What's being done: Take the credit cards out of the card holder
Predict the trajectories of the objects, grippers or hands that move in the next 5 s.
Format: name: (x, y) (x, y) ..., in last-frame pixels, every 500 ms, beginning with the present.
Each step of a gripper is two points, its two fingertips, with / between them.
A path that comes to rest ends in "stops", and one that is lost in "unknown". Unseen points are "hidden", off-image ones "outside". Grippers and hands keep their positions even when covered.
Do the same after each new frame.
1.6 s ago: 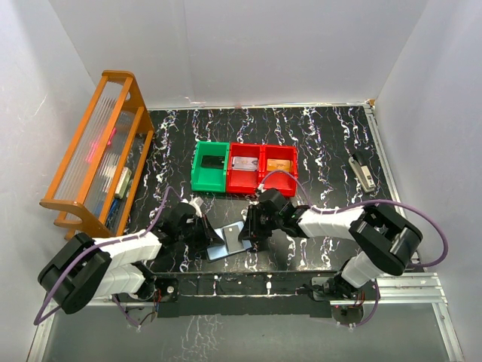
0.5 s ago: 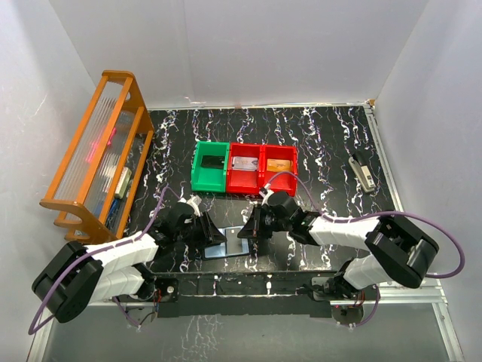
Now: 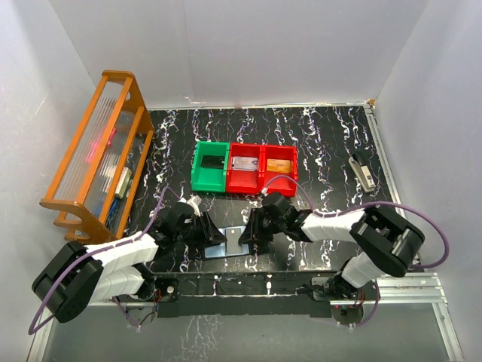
right gripper: (238, 243)/(240, 238) (236, 242)/(238, 238) (231, 239)/(233, 233) stops

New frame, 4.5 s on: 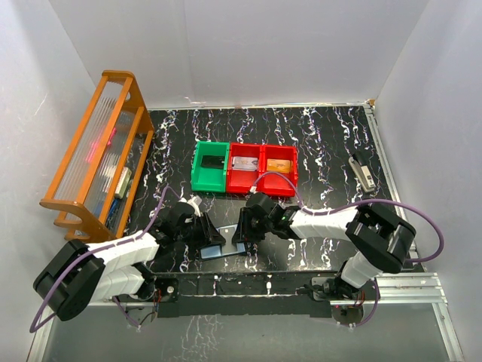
left gripper: (226, 243)/(224, 238) (227, 243)/(225, 239) (226, 244)/(224, 239) (219, 244)/(216, 239) (212, 245)/(209, 240) (209, 246)/(207, 241) (211, 247)/(208, 242) (212, 247)/(209, 242) (219, 244)/(216, 239) (227, 240)/(224, 235) (225, 242)/(222, 238)

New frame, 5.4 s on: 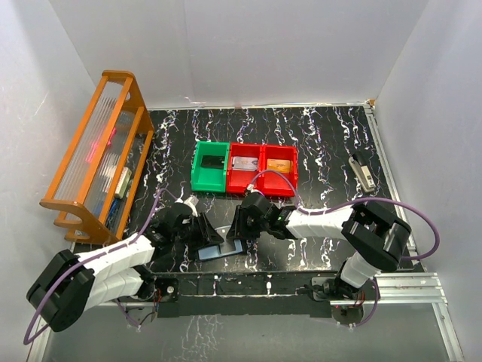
light blue card holder: (221, 243) (220, 243) (218, 243) (219, 243) (220, 243) (220, 243) (219, 244) (217, 244) (216, 244) (213, 245) (210, 245)
black credit card: (227, 241) (226, 241) (224, 241) (225, 241) (225, 241) (225, 241) (224, 241) (222, 242) (222, 243) (218, 243) (216, 242)
left gripper: (224, 242)/(221, 238) (223, 243)/(221, 238) (222, 243)/(220, 238) (221, 243)/(219, 239) (221, 245)/(218, 241) (219, 246)/(217, 242) (217, 247)/(215, 243) (219, 246)/(216, 241) (216, 247)/(214, 244) (209, 246)/(208, 242) (199, 243)/(202, 238)

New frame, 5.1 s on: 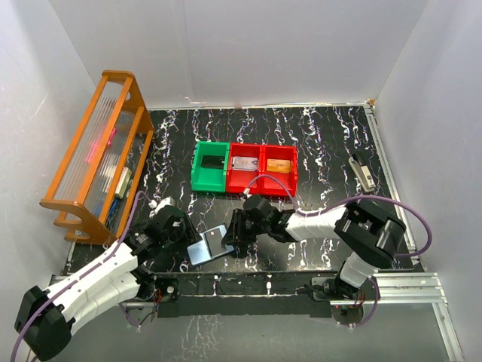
light blue card holder: (210, 245) (217, 245) (229, 243) (232, 242) (229, 243) stops
black credit card: (215, 242) (224, 242) (234, 240) (234, 240) (231, 241) (230, 241) (229, 241) (228, 242) (228, 242) (226, 242) (223, 242)
left gripper: (198, 243)/(201, 238) (200, 245)/(202, 240) (209, 243)/(211, 238) (212, 240)/(216, 237) (214, 240)/(218, 236) (218, 242)/(220, 237) (222, 243)/(223, 239) (223, 245)/(223, 240) (223, 246)/(222, 243) (221, 247)/(220, 244) (219, 248)/(217, 245)
right gripper: (221, 244)/(224, 238) (222, 243)/(224, 237) (231, 239)/(233, 233) (231, 237)/(232, 232) (228, 237)/(230, 232) (227, 236)/(230, 232) (226, 236)/(229, 232) (227, 237)/(230, 233) stops

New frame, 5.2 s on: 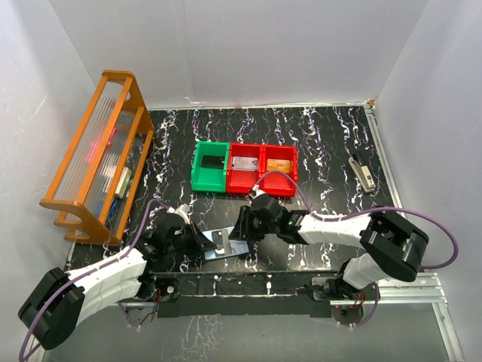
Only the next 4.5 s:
black credit card: (222, 242) (221, 243) (220, 243) (215, 233) (223, 223) (227, 218) (229, 205) (217, 174) hidden hidden
left gripper: (218, 248)/(216, 245) (220, 247)/(218, 243) (221, 246)/(218, 241) (215, 237)/(213, 233) (221, 228)/(220, 224) (225, 223)/(224, 219) (216, 218)/(205, 206) (198, 221)/(181, 195) (188, 227)/(172, 199) (186, 228)/(168, 199)
right gripper: (228, 239)/(230, 235) (224, 241)/(226, 236) (224, 242)/(226, 238) (228, 238)/(231, 233) (229, 224)/(231, 220) (229, 219)/(231, 215) (229, 207)/(232, 203) (216, 177)/(217, 171) (207, 165)/(208, 158) (207, 167)/(208, 161)

